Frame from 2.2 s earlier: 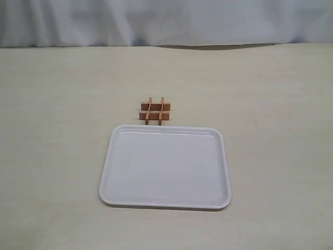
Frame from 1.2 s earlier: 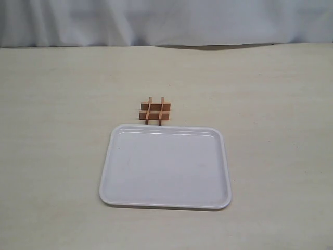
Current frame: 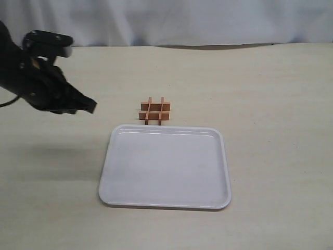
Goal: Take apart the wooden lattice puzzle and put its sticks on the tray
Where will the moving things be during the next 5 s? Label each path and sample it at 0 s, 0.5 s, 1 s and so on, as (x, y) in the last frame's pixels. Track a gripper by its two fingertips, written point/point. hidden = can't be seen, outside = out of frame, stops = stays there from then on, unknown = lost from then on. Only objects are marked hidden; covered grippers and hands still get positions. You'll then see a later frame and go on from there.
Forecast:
notched wooden stick: (149, 111) hidden hidden hidden hidden (156, 111) (151, 130) (146, 149) (146, 157) (146, 162) (147, 167)
notched wooden stick: (161, 111) (161, 111) (161, 111) (163, 112) (165, 113) (168, 114) (167, 114) (167, 114) hidden hidden hidden
notched wooden stick: (156, 106) (156, 106) (156, 106) (158, 107) (161, 108) (164, 109) (164, 109) (163, 109) hidden hidden hidden
robot's left gripper: (72, 109)/(72, 109) (142, 105)/(142, 105) (140, 118)/(154, 125) (138, 120)/(155, 127) (141, 119)/(157, 125) (148, 121)/(150, 122) (145, 91)/(147, 92) (126, 161)/(128, 163) (121, 148)/(138, 164) (150, 99)/(168, 111) (156, 116)/(173, 127)

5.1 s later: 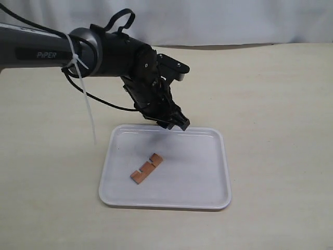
notched wooden stick: hidden hidden hidden (167, 114) (167, 114) (167, 114) (167, 114) (167, 114) (168, 112) (170, 107) (171, 90)
robot's left gripper: (156, 116)/(173, 127) (155, 117)/(172, 128) (156, 119)/(165, 124) (156, 119)/(165, 124) (156, 119)/(165, 124) (152, 116)/(169, 127) (156, 118)/(166, 124) (157, 117)/(166, 122) (154, 118)/(171, 127) (161, 120)/(163, 121) (162, 99)/(163, 101)

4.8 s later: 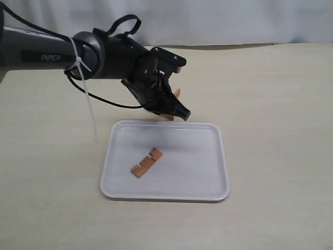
notched wooden stick: (172, 102) (186, 126) (189, 158) (174, 171) (166, 176) stops
robot's left gripper: (162, 111)/(164, 112) (154, 106)/(156, 107) (172, 169)/(173, 172) (159, 162)/(165, 175) (154, 95)/(174, 121) (135, 82)/(169, 96) (134, 74)/(166, 89) (139, 94)/(170, 107) (149, 94)/(174, 117) (158, 90)/(170, 118) (158, 96)/(160, 114)

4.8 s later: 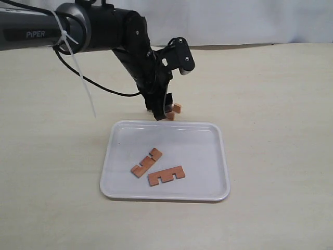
notched wooden stick: (161, 112) (161, 112) (161, 112) (161, 112) (161, 111) (165, 103) (179, 139) (178, 162) (176, 165) stops
robot's left gripper: (163, 91)/(168, 112) (158, 104)/(159, 122) (158, 102)/(158, 120) (160, 100)/(161, 118) (161, 108)/(162, 114) (162, 101)/(162, 102) (183, 149)/(183, 150) (176, 140)/(181, 157) (165, 97)/(174, 115) (153, 78)/(169, 84) (160, 90)/(185, 90)

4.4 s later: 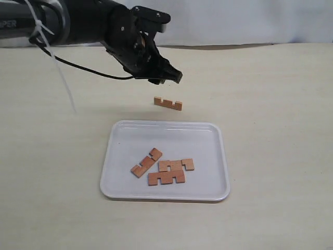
notched wooden stick: (168, 104) (168, 104) (168, 104) (168, 104) (168, 104) (168, 104) (167, 104) (175, 117) (183, 135) (181, 142) (178, 149)
robot's left gripper: (149, 74)/(166, 81) (160, 88)/(185, 90) (160, 94)/(185, 90) (159, 82)/(176, 98) (162, 95)/(168, 117) (166, 91)/(170, 114) (170, 102)/(170, 106) (177, 103)/(177, 103) (178, 139)/(178, 140) (162, 114)/(173, 139) (116, 104)/(116, 104)

